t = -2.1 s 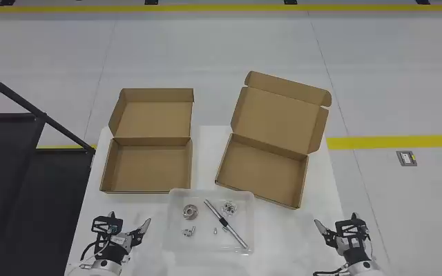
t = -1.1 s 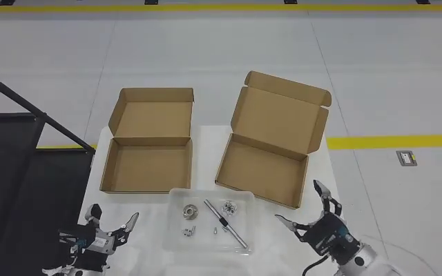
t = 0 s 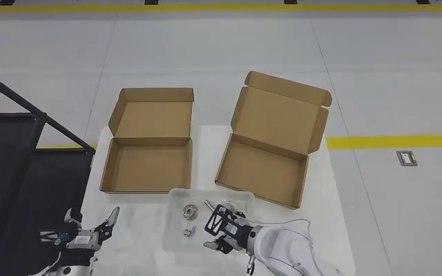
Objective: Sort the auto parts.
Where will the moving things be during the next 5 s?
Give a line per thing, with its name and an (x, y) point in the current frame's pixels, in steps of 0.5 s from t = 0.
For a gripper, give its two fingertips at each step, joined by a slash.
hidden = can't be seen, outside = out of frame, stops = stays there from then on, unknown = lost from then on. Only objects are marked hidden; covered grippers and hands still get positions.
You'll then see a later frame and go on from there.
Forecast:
round perforated metal hub: (229, 208) (229, 208) (229, 208) (227, 208) (230, 185) (242, 152) hidden hidden (243, 154) stops
robot's right gripper: (204, 249)/(227, 206) (207, 240)/(233, 203) (211, 228)/(239, 199) (218, 217)/(237, 200) (221, 189)/(233, 176) (232, 148)/(244, 141) (233, 156)/(246, 148) (223, 161)/(252, 144) (216, 205)/(246, 169) (206, 241)/(229, 207) (216, 227)/(229, 212)

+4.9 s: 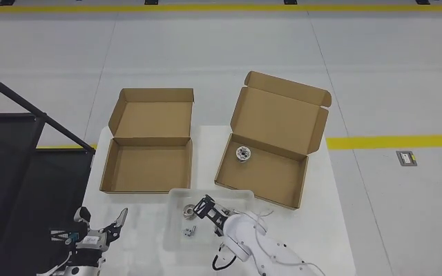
metal rod with black band: (226, 223) (226, 223) (220, 216) (224, 190) (263, 174) (272, 171) stops
robot's right gripper: (215, 228)/(228, 212) (221, 221)/(225, 216) (212, 211)/(212, 210) (223, 189)/(223, 188) (258, 160)/(259, 160) (267, 169)/(268, 168) (254, 168)/(269, 156) (220, 225)/(230, 206) (218, 239)/(226, 223) (220, 236)/(227, 226) (218, 201)/(219, 200)

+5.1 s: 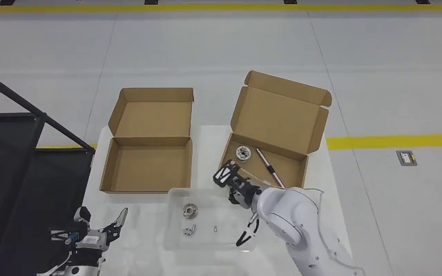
small silver bolt: (215, 229) (215, 229) (215, 229) (215, 229) hidden hidden hidden hidden hidden (255, 177) (255, 177)
robot's left gripper: (79, 209)/(128, 210) (79, 209)/(128, 210) (79, 209)/(128, 210) (79, 209)/(128, 209) (79, 209)/(128, 210) (79, 209)/(128, 210) (79, 209)/(128, 209) (79, 209)/(128, 210) (79, 209)/(128, 210) (91, 195)/(139, 210) (149, 192)/(172, 237)
robot's right gripper: (226, 185)/(226, 185) (241, 171)/(241, 171) (237, 173)/(250, 165) (218, 219)/(226, 201) (209, 239)/(217, 220) (213, 234)/(217, 225) (218, 192)/(219, 191) (253, 174)/(254, 174) (246, 174)/(264, 162) (232, 188)/(261, 159) (229, 217)/(258, 175)

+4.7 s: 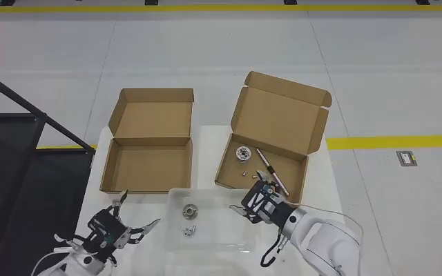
robot's left gripper: (122, 187)/(160, 221) (149, 192)/(172, 237) (169, 185)/(176, 232) (201, 191)/(191, 235) (201, 193)/(190, 236) (202, 193)/(184, 234) (199, 201)/(185, 233) (195, 200)/(185, 226) (196, 203)/(190, 216) (197, 199)/(190, 217) (196, 203)/(189, 220)
robot's right gripper: (229, 210)/(259, 171) (229, 217)/(258, 175) (226, 238)/(251, 186) (248, 258)/(268, 205) (254, 243)/(280, 196) (260, 243)/(287, 201) (257, 243)/(282, 202) (255, 240)/(281, 200) stops

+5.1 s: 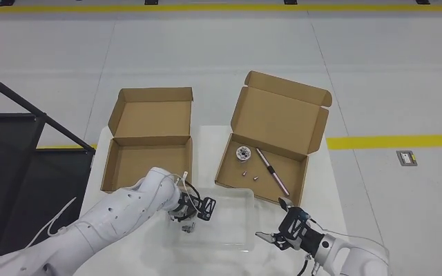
round metal flange: (190, 211) (191, 213) (193, 198) (155, 178) (145, 173) (136, 172) (133, 170) hidden hidden hidden hidden
robot's left gripper: (196, 204)/(189, 221) (195, 210)/(193, 215) (198, 194)/(196, 199) (162, 174)/(161, 180) (152, 172)/(152, 178) (136, 166)/(137, 171) (134, 164)/(137, 170) (133, 138)/(143, 170) (176, 146)/(165, 189) (197, 169)/(177, 213) (205, 181)/(183, 223)
robot's right gripper: (255, 237)/(281, 197) (255, 237)/(280, 197) (248, 234)/(272, 193) (238, 232)/(261, 189) (238, 230)/(262, 185) (238, 230)/(262, 185) (238, 229)/(262, 185) (238, 229)/(262, 185) (238, 230)/(262, 185) (238, 230)/(262, 185) (240, 225)/(266, 182)

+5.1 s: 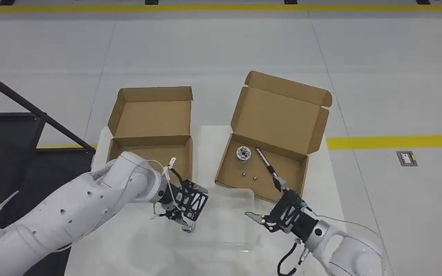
metal elbow fitting: (189, 228) (189, 228) (189, 228) (189, 228) (189, 228) (189, 228) (190, 219) (171, 198) (163, 187) (161, 179) (159, 175)
robot's left gripper: (207, 184)/(185, 226) (200, 192)/(181, 233) (203, 199)/(186, 241) (193, 215)/(185, 239) (188, 221)/(182, 242) (188, 220)/(183, 239) (190, 221)/(190, 222) (177, 196)/(177, 198) (150, 180)/(150, 181) (152, 172)/(153, 174) (156, 159)/(160, 177)
robot's right gripper: (244, 217)/(275, 177) (273, 199)/(315, 173) stops

